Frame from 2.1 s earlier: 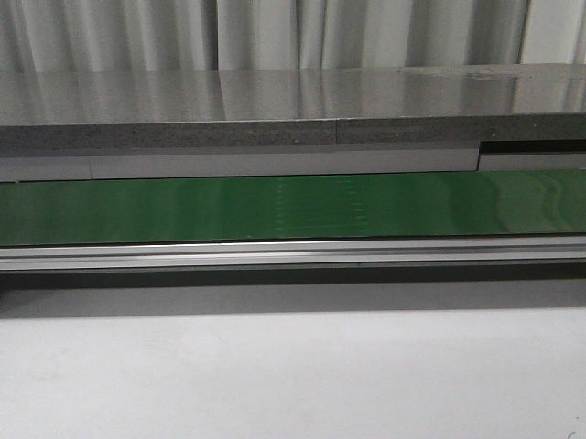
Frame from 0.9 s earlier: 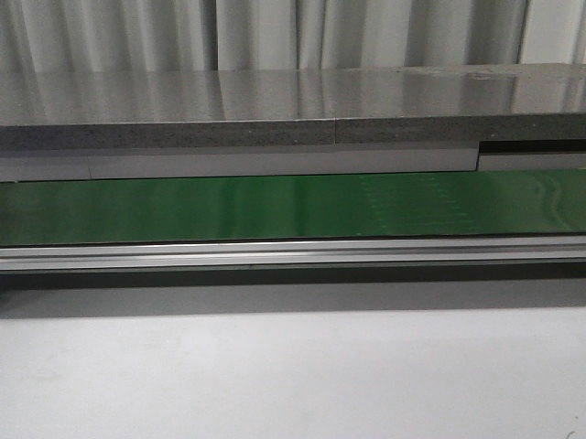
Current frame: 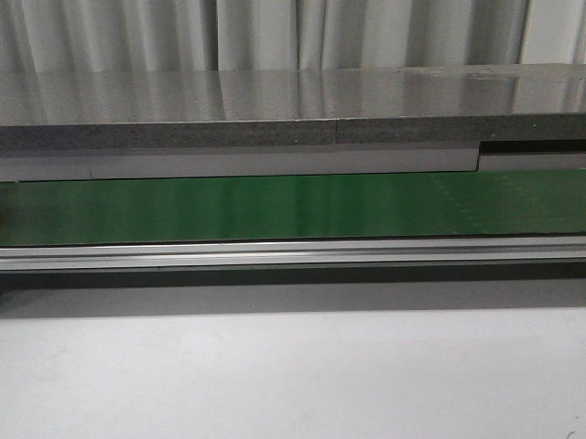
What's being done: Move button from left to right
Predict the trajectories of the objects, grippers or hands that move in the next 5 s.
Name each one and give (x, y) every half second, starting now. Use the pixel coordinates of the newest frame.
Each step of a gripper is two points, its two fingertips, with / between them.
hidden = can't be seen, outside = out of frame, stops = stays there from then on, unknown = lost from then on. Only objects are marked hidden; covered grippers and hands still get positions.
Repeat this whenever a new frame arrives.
black push button with yellow cap: hidden (9, 197) (37, 200) (81, 200) (126, 199) (172, 198) (219, 197) (266, 196) (313, 195) (358, 194) (405, 193)

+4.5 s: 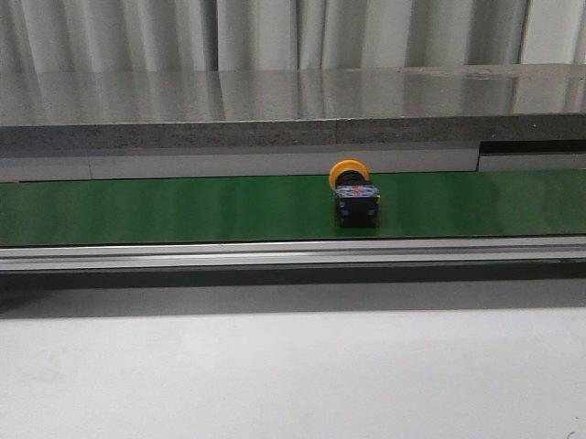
black push button with yellow cap: (354, 194) (401, 193) (447, 192) (494, 191) (540, 189) (547, 168) hidden hidden hidden hidden hidden
robot's right gripper: outside outside (579, 63)/outside (519, 133)/outside (514, 184)/(574, 185) (547, 148)/outside outside outside outside outside outside

